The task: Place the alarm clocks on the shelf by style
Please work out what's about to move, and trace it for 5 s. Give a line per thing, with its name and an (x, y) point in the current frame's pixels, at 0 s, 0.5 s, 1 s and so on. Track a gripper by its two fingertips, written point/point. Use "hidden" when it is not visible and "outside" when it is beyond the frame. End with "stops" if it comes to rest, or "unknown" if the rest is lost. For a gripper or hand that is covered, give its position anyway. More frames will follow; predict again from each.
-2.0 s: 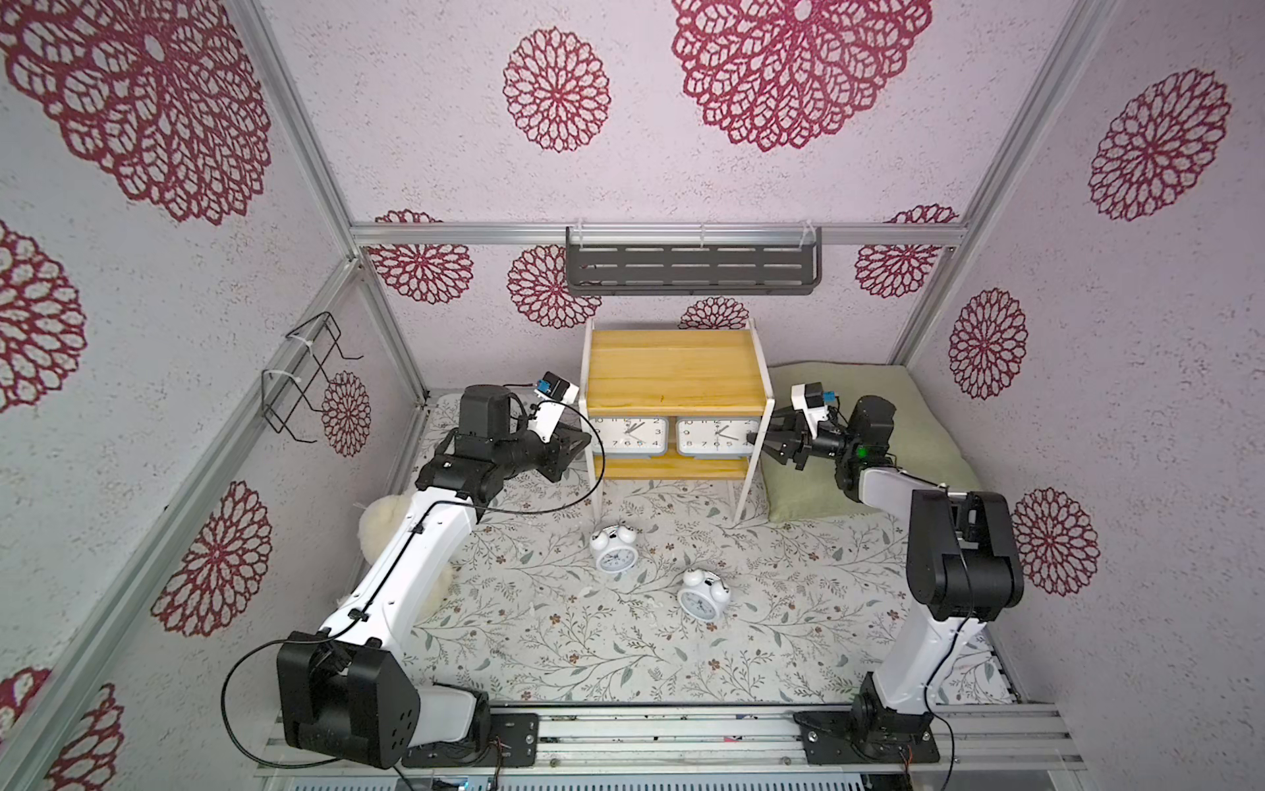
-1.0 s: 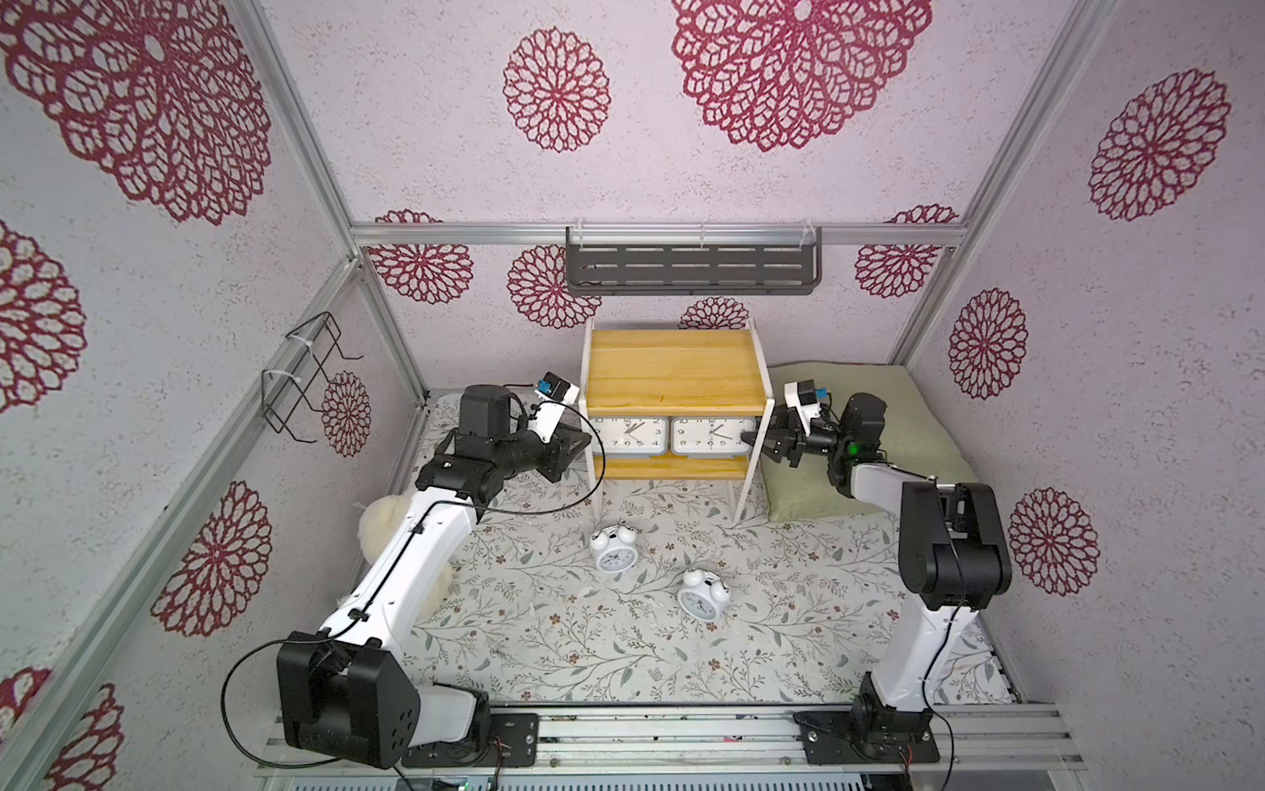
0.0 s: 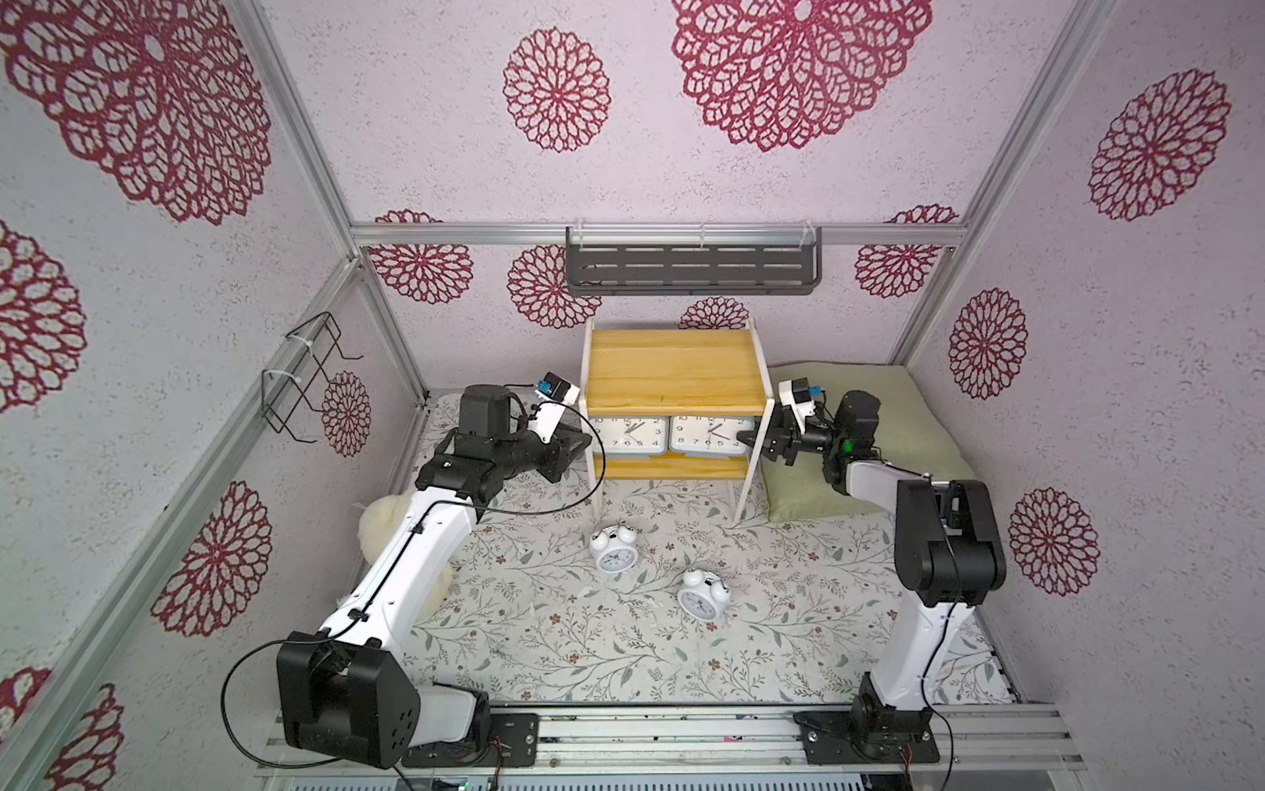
white twin-bell alarm clock: (615, 552) (615, 552) (615, 552) (615, 552) (615, 552) (615, 552) (615, 552) (615, 552) (617, 550) (633, 548) (662, 530)
robot's left gripper: (581, 434)/(589, 440) (581, 434)/(590, 441) (572, 429)/(596, 446) (551, 430)/(580, 449) (540, 471)/(570, 486) (578, 509)/(598, 518) (594, 512)/(612, 524) (600, 520)/(615, 533) (607, 533)/(610, 536) (624, 535)/(626, 537) (656, 509)/(657, 512)
robot's right gripper: (738, 435)/(739, 418) (737, 436)/(738, 416) (741, 436)/(744, 410) (771, 426)/(786, 400) (800, 449)/(828, 433) (795, 502)/(825, 490) (792, 516)/(821, 505) (792, 516)/(822, 505) (791, 516)/(822, 506) (772, 527)/(796, 507) (721, 525)/(731, 495)

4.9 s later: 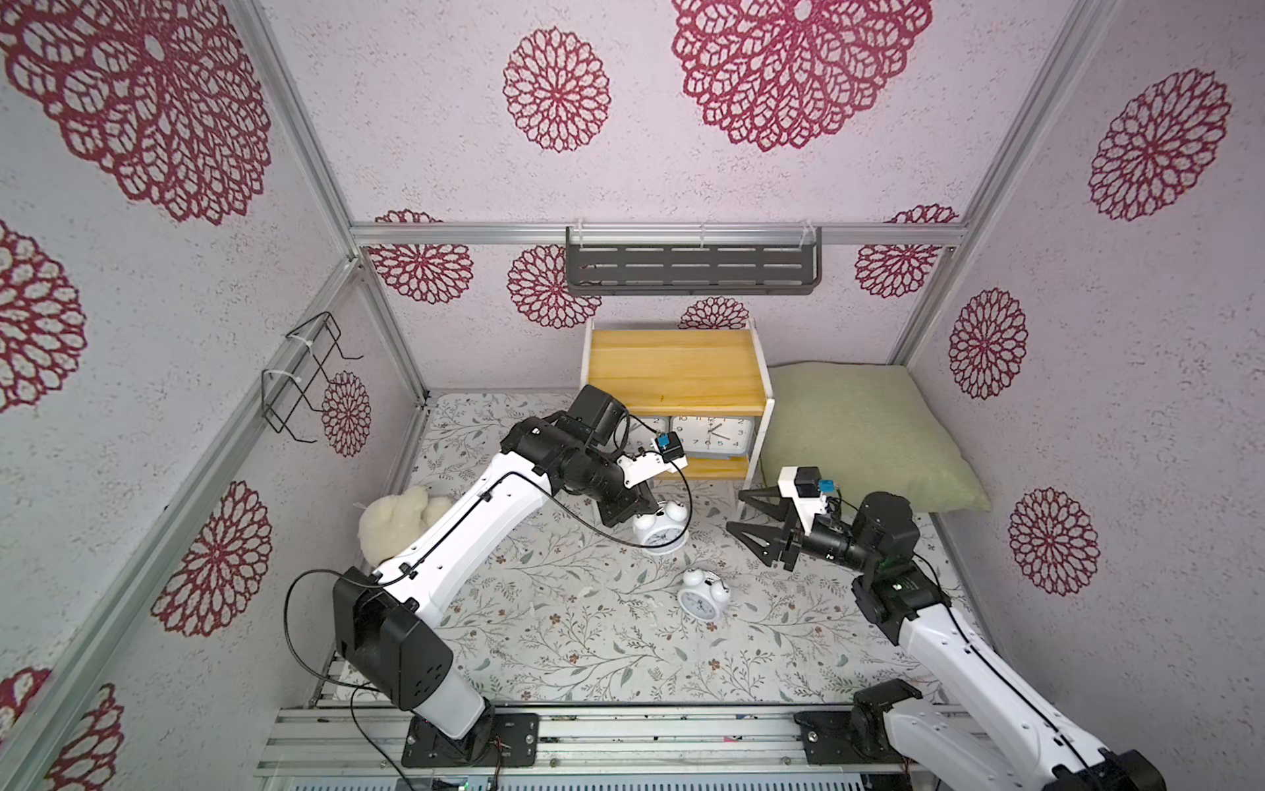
white twin-bell alarm clock: (660, 528) (668, 539) (671, 541) (674, 535) (678, 530) (679, 520) (679, 510) (680, 502) (678, 496) (672, 467) (658, 409)
robot's left gripper: (654, 509)/(655, 511) (664, 515)/(664, 518) (665, 516)/(665, 518) (666, 513)/(668, 521) (629, 465)/(647, 504) (632, 474)/(645, 517) (652, 478)/(657, 523) (659, 483)/(662, 518) (659, 489)/(662, 510) (651, 466)/(659, 489) (629, 389)/(646, 410)
robot's right gripper: (727, 526)/(738, 496) (694, 515)/(696, 498) (682, 523)/(683, 506) (678, 518)/(678, 516) (688, 507)/(689, 505) (702, 477)/(702, 475) (699, 479)/(699, 477) (696, 479)/(696, 477) (696, 478)/(695, 466) (721, 466)/(730, 430) (763, 431)/(791, 408)

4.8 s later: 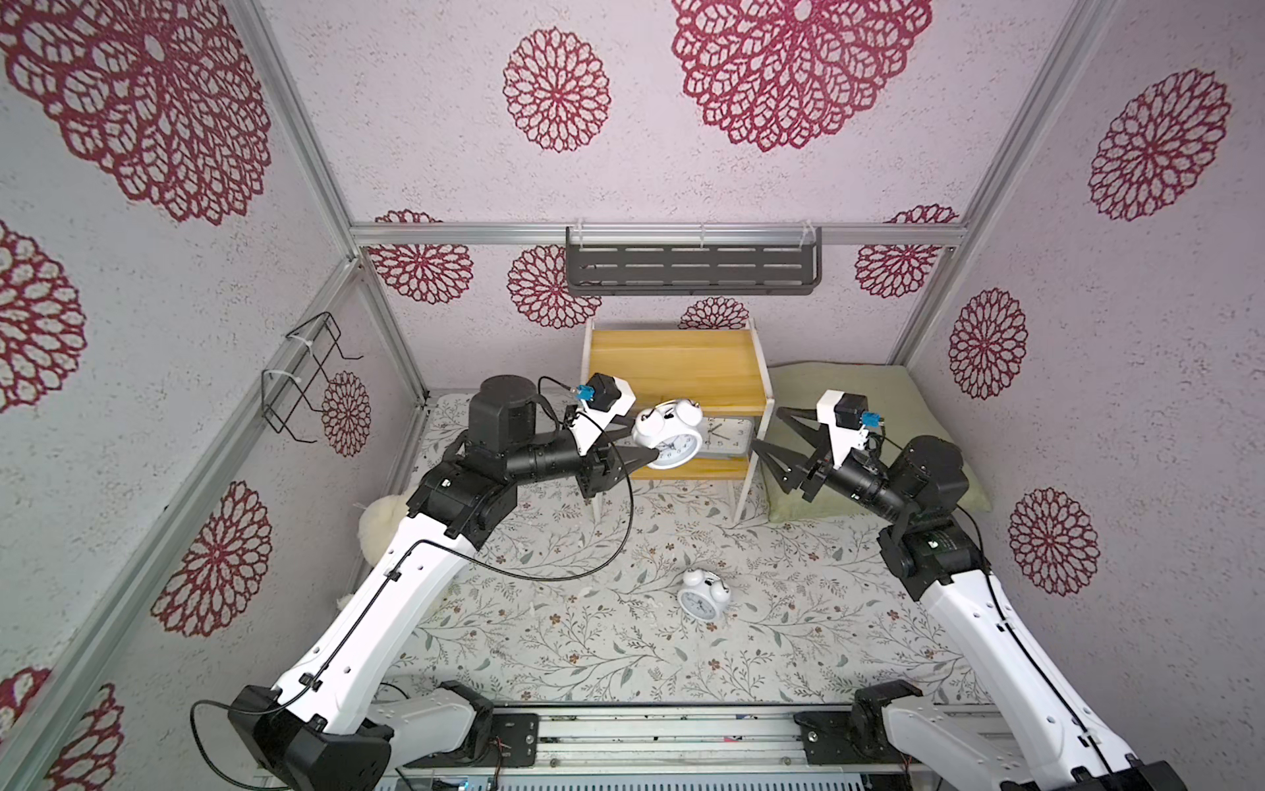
white twin-bell alarm clock: (668, 433) (643, 372) (632, 349) stops
robot's left gripper: (643, 428)/(655, 452) (608, 357)/(627, 372) (604, 344)/(623, 357) (606, 351)/(625, 362) (605, 352)/(623, 363) (605, 353)/(622, 364) (604, 353)/(622, 364) (599, 349)/(627, 367) (593, 347)/(625, 366) (580, 345)/(614, 365) (569, 344)/(605, 364)

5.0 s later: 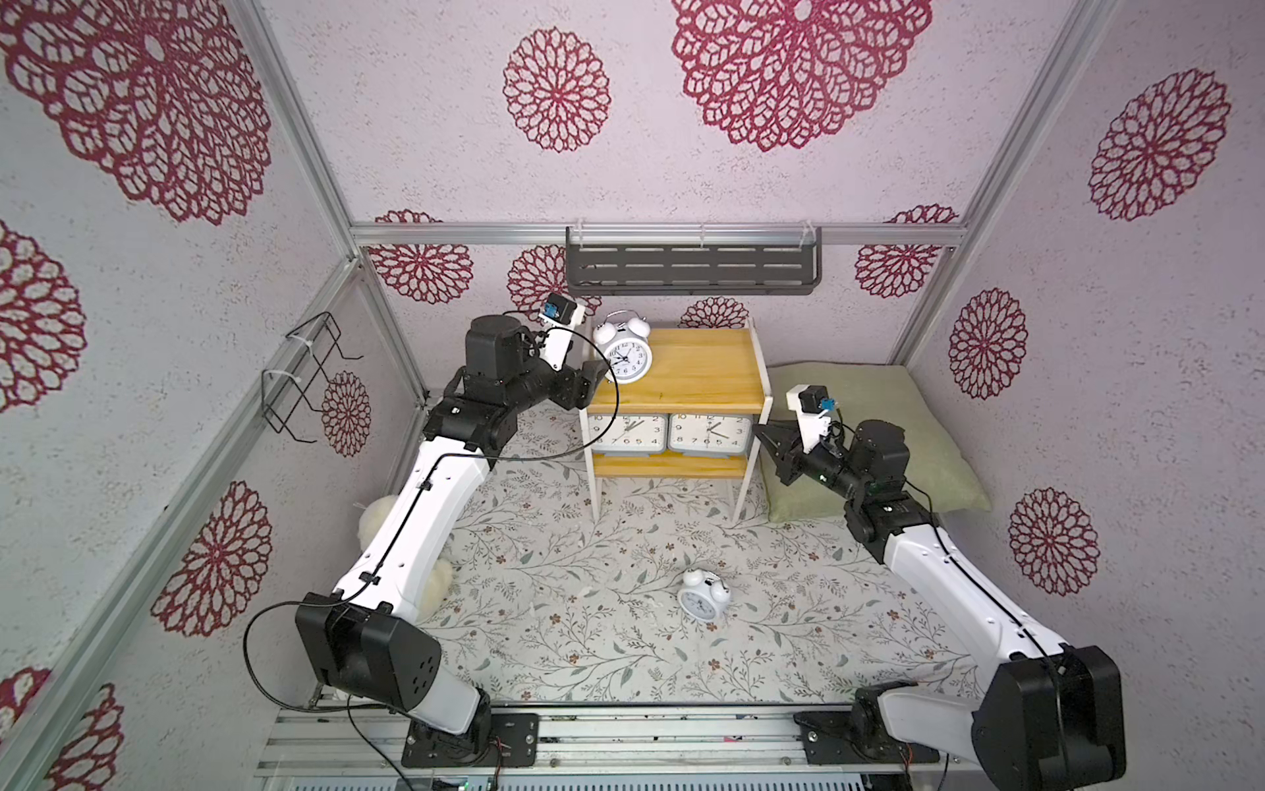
robot's left gripper: (569, 344)/(605, 364) (564, 343)/(602, 362) (563, 343)/(601, 362) (562, 345)/(601, 365) (547, 350)/(592, 376) (536, 404)/(581, 427) (558, 473)/(597, 491) (563, 481)/(602, 498) (565, 482)/(603, 499) (573, 487)/(608, 503) (594, 496)/(625, 515)
robot's right gripper: (754, 427)/(758, 424) (754, 427)/(758, 424) (754, 427)/(758, 424) (754, 427)/(758, 424) (752, 431)/(774, 417) (766, 480)/(791, 464) (733, 555)/(752, 539) (712, 585)/(725, 570) (713, 585)/(721, 576) stops

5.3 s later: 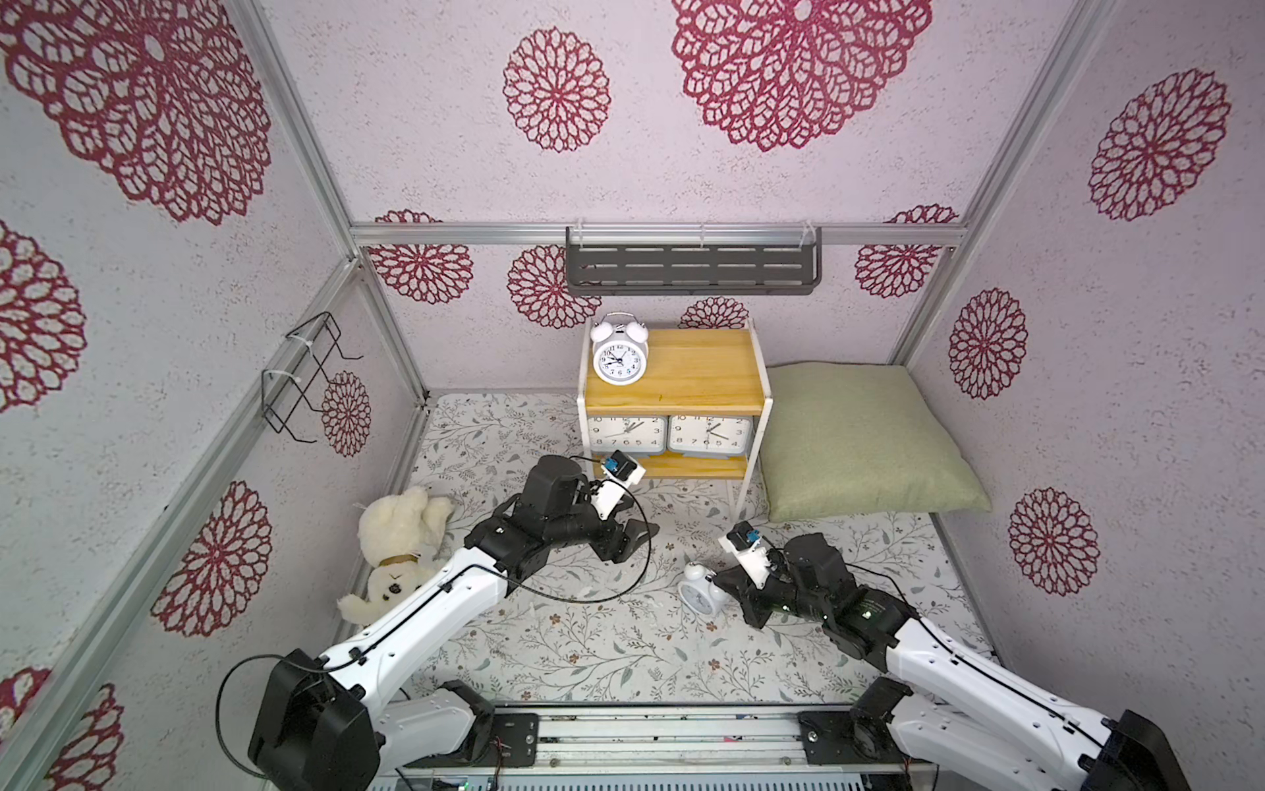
white twin-bell alarm clock: (702, 591) (693, 590) (688, 585) (686, 583) (685, 588) (685, 587) (685, 573) (683, 570) stops
robot's left gripper: (634, 504)/(658, 531) (674, 530)/(683, 556) (683, 549)/(686, 573) (690, 555)/(691, 569) (690, 569)/(690, 569) (690, 563)/(690, 565) (686, 546)/(687, 548) (681, 547)/(681, 549) (681, 542)/(681, 544) stops
robot's right gripper: (714, 581)/(715, 580) (705, 578)/(705, 577) (703, 576)/(704, 575) (701, 576)/(702, 575) (702, 574)/(703, 573) (694, 572)/(712, 545) (698, 568)/(718, 534) (694, 578)/(708, 540) (692, 583)/(705, 549) stops

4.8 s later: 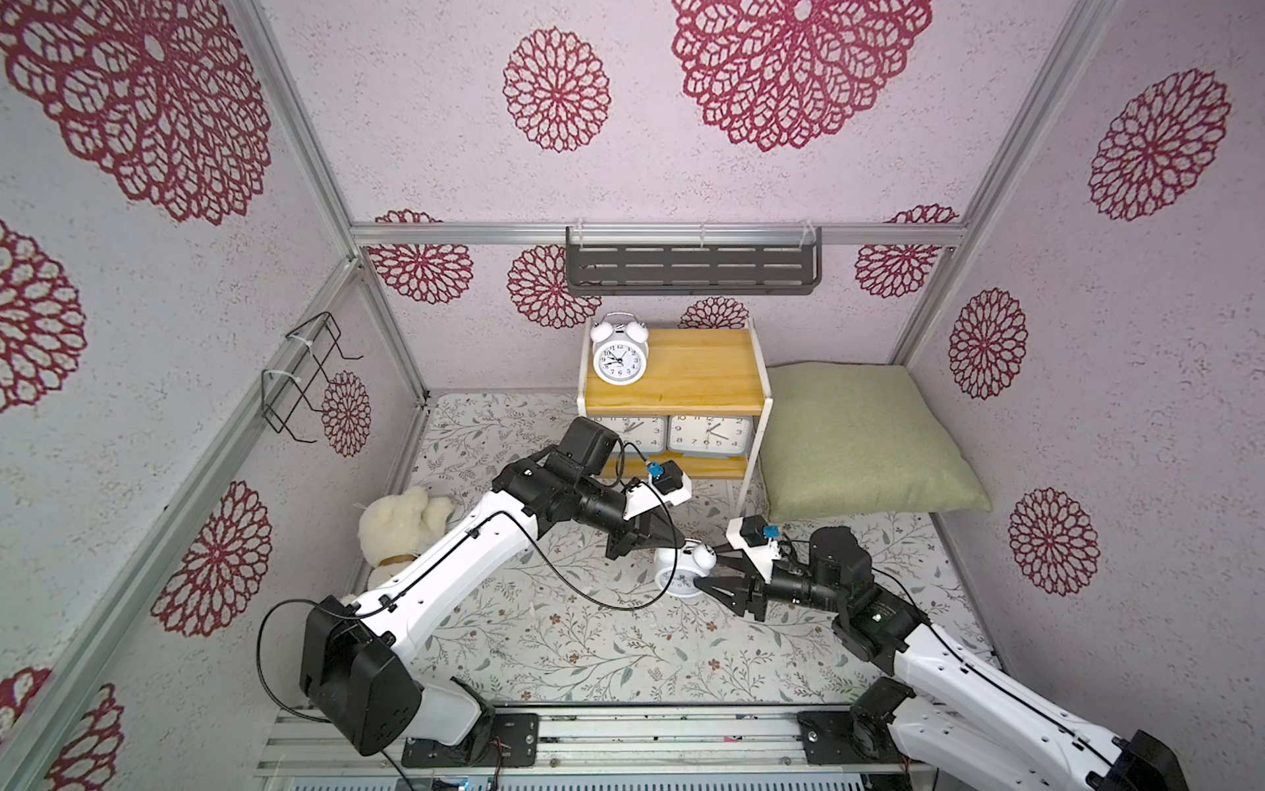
white twin-bell alarm clock: (684, 568) (692, 556) (701, 497) (710, 409) (711, 352) (702, 341) (699, 344) stops
robot's left gripper: (682, 541)/(682, 543) (672, 504)/(680, 540) (583, 451)/(613, 475) (562, 435)/(591, 450) (568, 423)/(587, 433) (574, 422)/(589, 431) (583, 422)/(593, 429) stops
robot's right gripper: (694, 582)/(702, 556) (701, 576)/(711, 554) (712, 517)/(728, 498) (720, 414)/(739, 397) (722, 359)/(741, 347) (712, 352)/(730, 342) stops

